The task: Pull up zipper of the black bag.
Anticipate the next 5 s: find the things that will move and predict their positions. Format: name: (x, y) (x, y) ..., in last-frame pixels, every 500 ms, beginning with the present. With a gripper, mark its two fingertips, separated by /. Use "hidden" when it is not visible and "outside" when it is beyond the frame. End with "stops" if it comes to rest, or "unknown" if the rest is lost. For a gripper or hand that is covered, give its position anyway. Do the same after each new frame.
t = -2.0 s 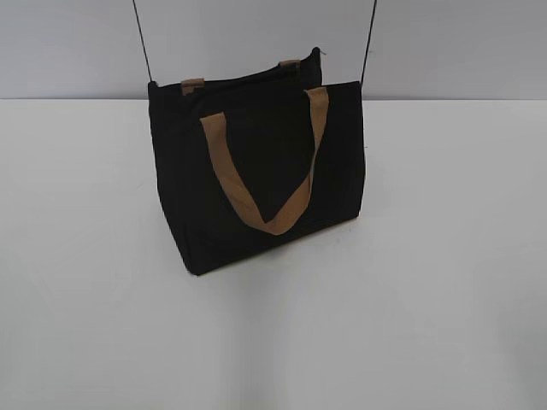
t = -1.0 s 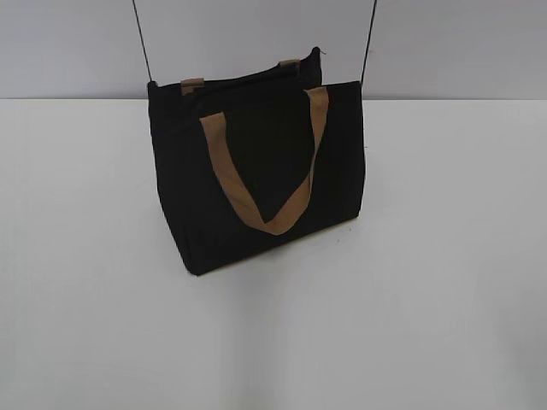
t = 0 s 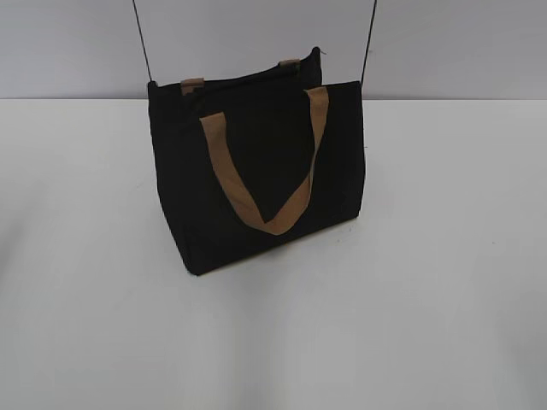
robot's left gripper: outside (15, 122)/(45, 123) (85, 162)/(111, 165) (143, 188)/(163, 198) (164, 218)/(181, 229) (167, 210)/(186, 220) (174, 196)/(193, 205) (173, 196)/(184, 201) (174, 197)/(186, 202) (175, 198)/(187, 202) (178, 200)/(190, 204)

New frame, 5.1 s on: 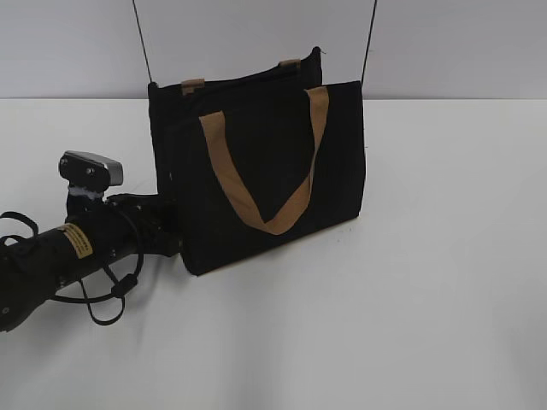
robot's left gripper: (178, 200)/(190, 204) (176, 195)/(188, 199) (180, 187)/(181, 188) (158, 190)/(159, 190) (128, 163)/(129, 163) (110, 123)/(111, 123) (99, 123)/(100, 123) (96, 107)/(97, 107) (96, 74)/(97, 74) stops
robot's right gripper: outside outside outside outside outside outside (515, 225)/(541, 208) (429, 134)/(453, 114) (280, 139)/(305, 119) (192, 125)/(218, 105) (173, 124)/(198, 105)

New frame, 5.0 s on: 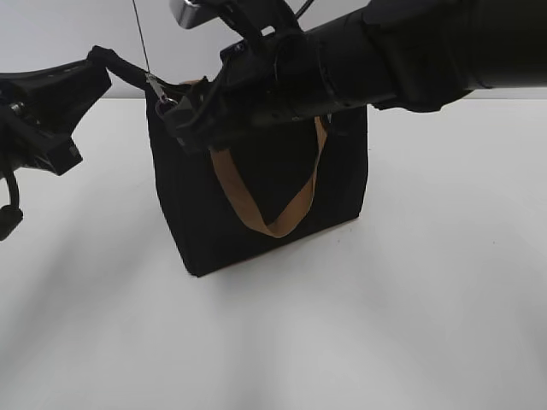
black tote bag with tan handles: (256, 163) (256, 163) (256, 163) (256, 163) (256, 163) (259, 161) (262, 160) (265, 159) (267, 159) stops
robot's left gripper: (98, 72)/(98, 72) (98, 73)/(99, 73) (97, 72)/(98, 72) (91, 72)/(92, 72) (89, 75)/(90, 75) (84, 75)/(85, 75) (82, 84)/(83, 84) (80, 90)/(80, 90) (79, 90)/(80, 90) (82, 86)/(82, 86) (75, 58)/(75, 58)
robot's right gripper: (172, 123)/(197, 104) (167, 119)/(185, 107) (173, 113)/(175, 112) (185, 107)/(185, 107) (220, 95)/(220, 95) (250, 95)/(250, 95) (260, 95)/(260, 95) (267, 86)/(267, 86) (277, 92)/(277, 92) (264, 46)/(264, 46) (269, 65)/(269, 65)

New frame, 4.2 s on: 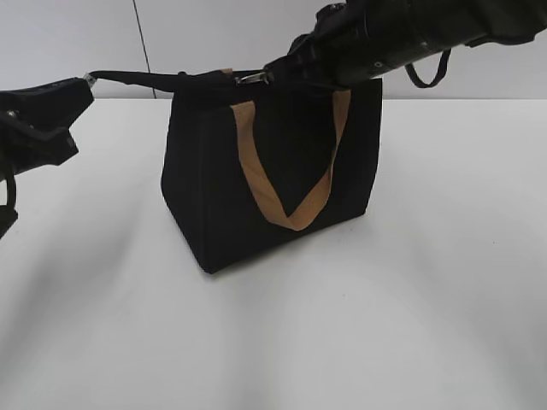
robot's left gripper: (80, 90)/(80, 90) (86, 79)/(86, 79) (68, 52)/(68, 52) (111, 132)/(112, 132) (163, 154)/(183, 167) (184, 141)/(201, 154) (204, 134)/(214, 141) (193, 113)/(193, 113) (175, 105)/(175, 105) (165, 101)/(165, 101) (163, 104)/(163, 104)
robot's right gripper: (277, 82)/(277, 82) (263, 48)/(263, 48) (273, 68)/(273, 68) (278, 69)/(278, 69) (277, 72)/(277, 72) (277, 73)/(277, 73) (277, 73)/(277, 73) (277, 74)/(277, 74) (277, 73)/(277, 73) (293, 74)/(293, 74) (337, 61)/(337, 61)

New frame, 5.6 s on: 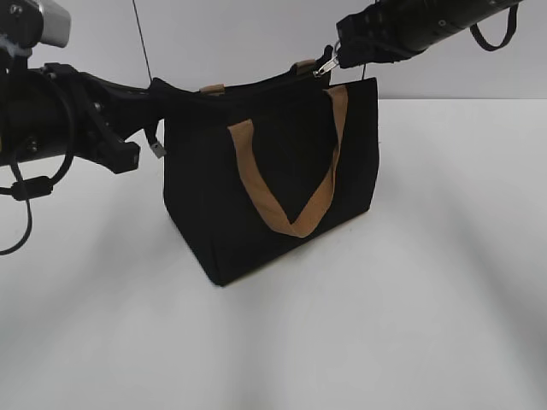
robot's left gripper: (162, 104)/(162, 104) (160, 102)/(164, 104) (124, 99)/(152, 108) (57, 155)/(92, 154) (30, 224)/(68, 222) outside/(26, 187) outside outside outside stops
robot's right gripper: (345, 59)/(345, 59) (336, 47)/(360, 43) (343, 50)/(371, 43) (359, 58)/(387, 47) (409, 76)/(441, 65) (527, 119)/outside outside outside outside stops

